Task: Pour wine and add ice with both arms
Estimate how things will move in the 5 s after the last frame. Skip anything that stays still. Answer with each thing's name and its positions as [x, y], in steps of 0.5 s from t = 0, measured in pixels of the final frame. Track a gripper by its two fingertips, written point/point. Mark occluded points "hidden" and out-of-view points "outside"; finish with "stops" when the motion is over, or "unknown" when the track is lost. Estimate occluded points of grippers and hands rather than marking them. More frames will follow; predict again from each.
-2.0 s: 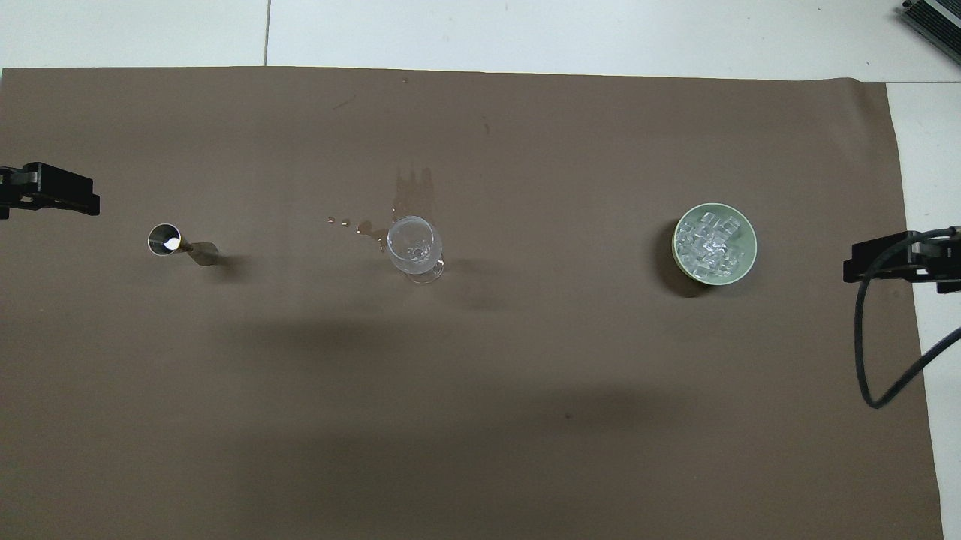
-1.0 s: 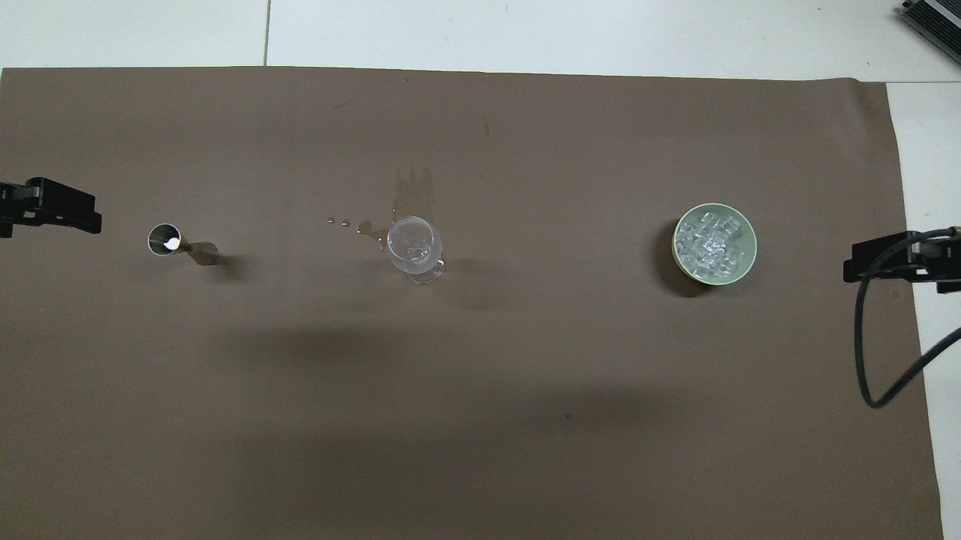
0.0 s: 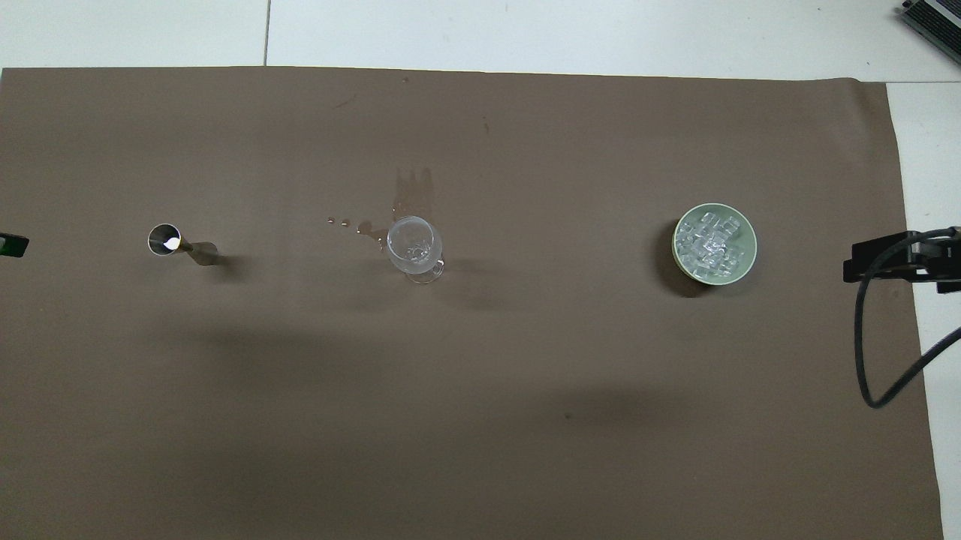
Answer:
robot's left gripper: [16, 254]/outside [28, 277]/[14, 231] [84, 289]/[86, 238] [112, 292]/[114, 239] [148, 290]/[148, 238] [170, 282]/[170, 234] [181, 274]/[179, 231] [186, 270]/[185, 232] [191, 269]/[190, 233] stops

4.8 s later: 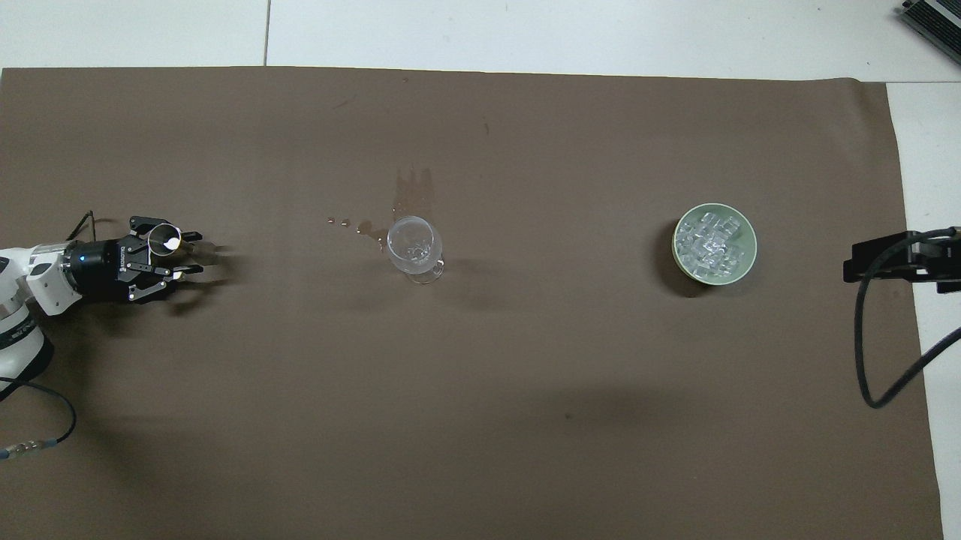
steel jigger: [180, 246] [180, 246] [180, 246] [180, 248] [180, 249] [183, 247] [185, 240] [226, 227] [292, 220] [326, 217] [336, 212]
robot's left gripper: [196, 265]/[195, 235] [191, 266]/[190, 235] [192, 266]/[190, 236] [193, 261]/[192, 237] [194, 255]/[193, 243] [198, 252]/[197, 240] [204, 245]/[204, 232] [247, 236]/[248, 223] [323, 226]/[324, 213] [335, 225]/[337, 211] [347, 219]/[349, 204]

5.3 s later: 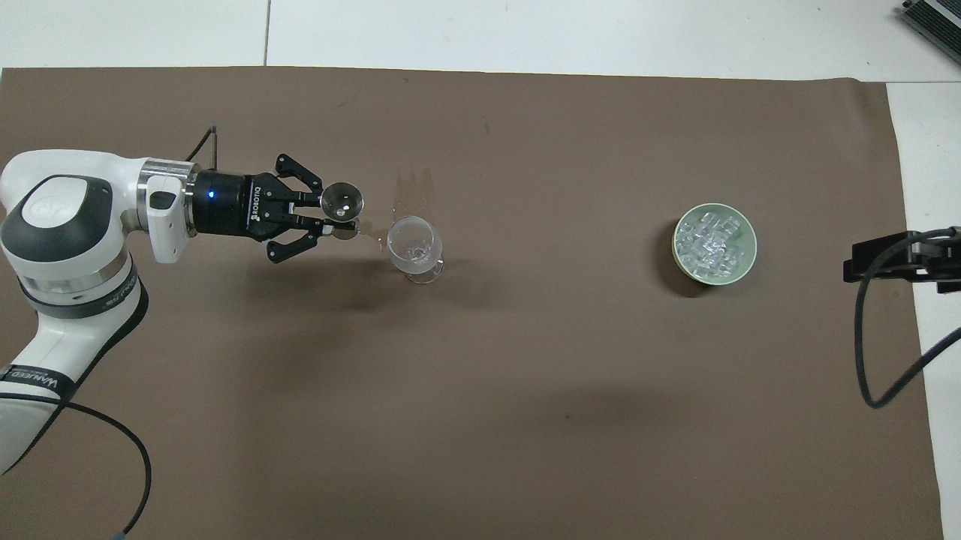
steel jigger: [342, 210] [349, 210] [351, 214] [356, 219] [366, 220] [371, 222] [372, 227] stops
robot's left gripper: [349, 219]/[350, 204] [356, 223]/[357, 208] [344, 230]/[345, 216] [359, 229]/[359, 215] [367, 235]/[367, 221] [360, 238]/[360, 224] [361, 239]/[362, 225] [362, 241]/[362, 228] [362, 242]/[362, 228] [364, 247]/[364, 234] [358, 244]/[357, 230]

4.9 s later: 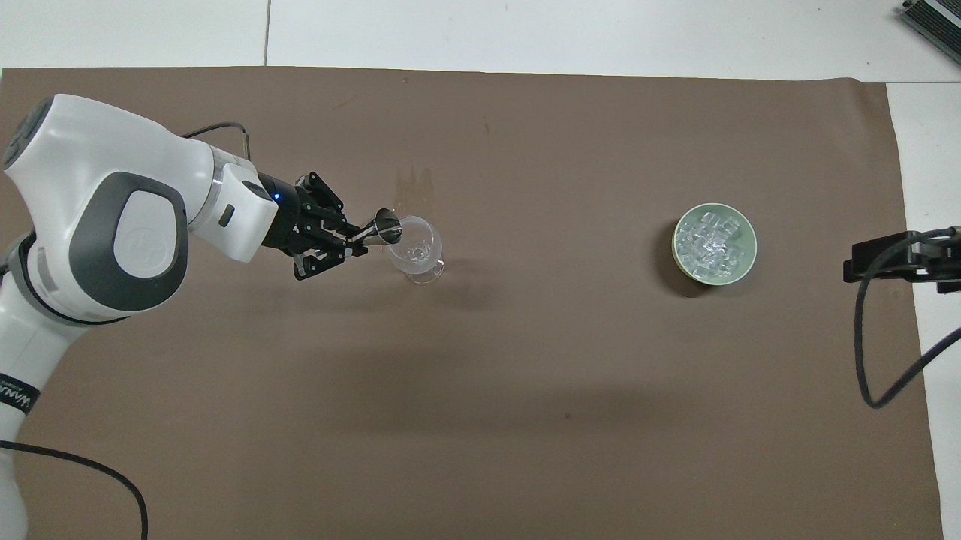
robot's left gripper: [359, 245]/[358, 232] [354, 241]/[352, 227] [355, 245]/[354, 231] [357, 247]/[356, 233] [352, 244]/[351, 230] [357, 247]/[355, 233] [352, 249]/[350, 235] [356, 253]/[353, 239] [357, 251]/[354, 237] [353, 261]/[350, 247] [358, 264]/[354, 251]

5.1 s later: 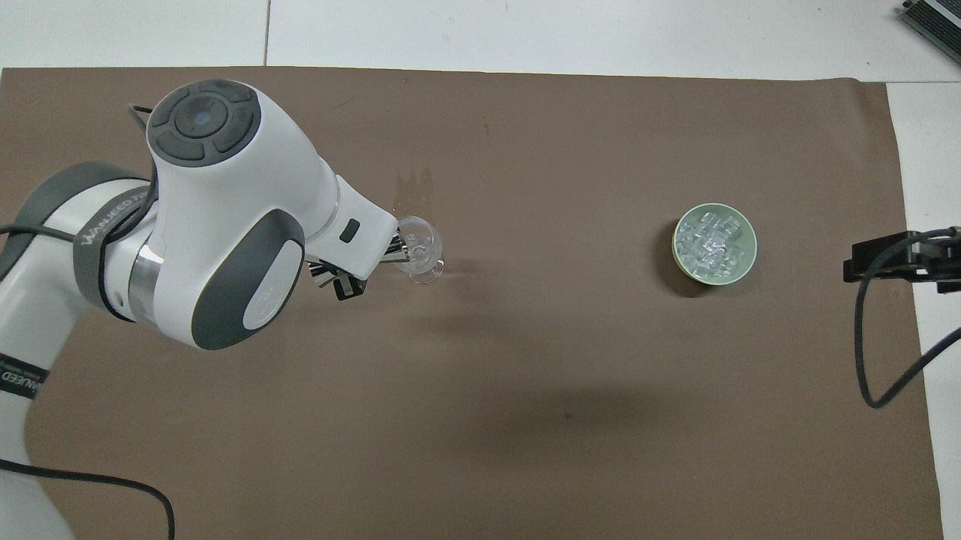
steel jigger: [383, 249] [380, 242] [350, 229] [251, 212] [151, 239] [153, 254] [151, 269] [153, 270] stops
robot's left gripper: [358, 264]/[355, 251] [349, 251]/[346, 238] [274, 224]/[271, 211] [186, 233]/[188, 220] [164, 255]/[166, 242] [166, 267]/[166, 255] [164, 275]/[164, 264] [168, 277]/[168, 265] [170, 278]/[170, 266] [165, 293]/[165, 251] [123, 294]/[124, 244]
robot's right gripper: [938, 282]/[850, 272] [938, 282]/[850, 272] [938, 282]/[850, 272] [938, 282]/[850, 272] [938, 282]/[850, 272] [938, 282]/[850, 272] [938, 282]/[850, 272] [936, 279]/[848, 271] [924, 254]/[840, 248] [854, 231]/[780, 232] [809, 224]/[743, 228]

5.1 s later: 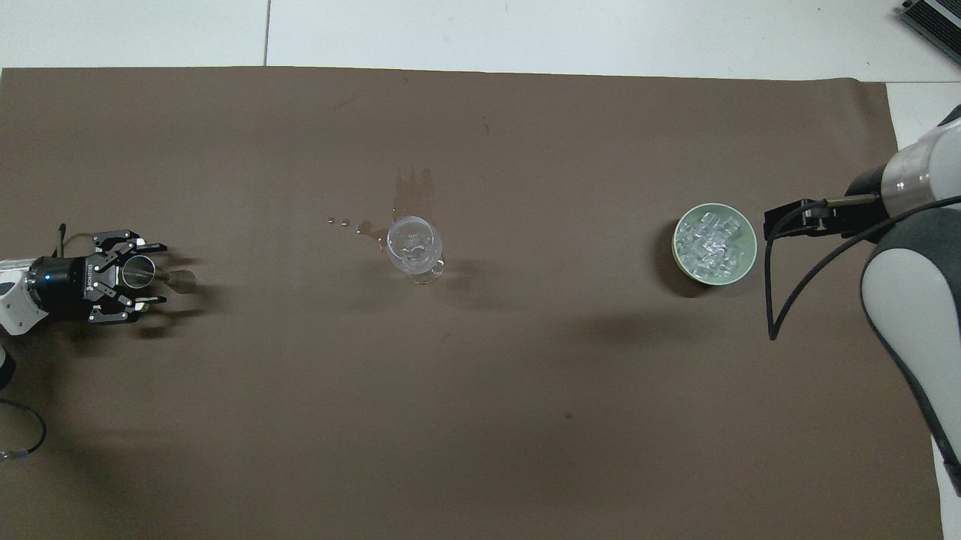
robot's left gripper: [111, 295]/[113, 244] [38, 285]/[47, 231] [106, 256]/[101, 213] [109, 223]/[52, 204] [77, 231]/outside [77, 231]/outside [75, 230]/outside [88, 230]/[4, 226] [123, 227]/[41, 216] [115, 226]/[34, 217] [111, 224]/[30, 219]
robot's right gripper: [804, 225]/[739, 230] [768, 235]/[711, 246] [744, 236]/[693, 252] [735, 241]/[698, 254] [728, 243]/[698, 252] [723, 244]/[703, 250] [723, 239]/[709, 244] [725, 237]/[710, 242] [731, 225]/[715, 228] [691, 218]/[672, 219] [583, 240]/[563, 238]

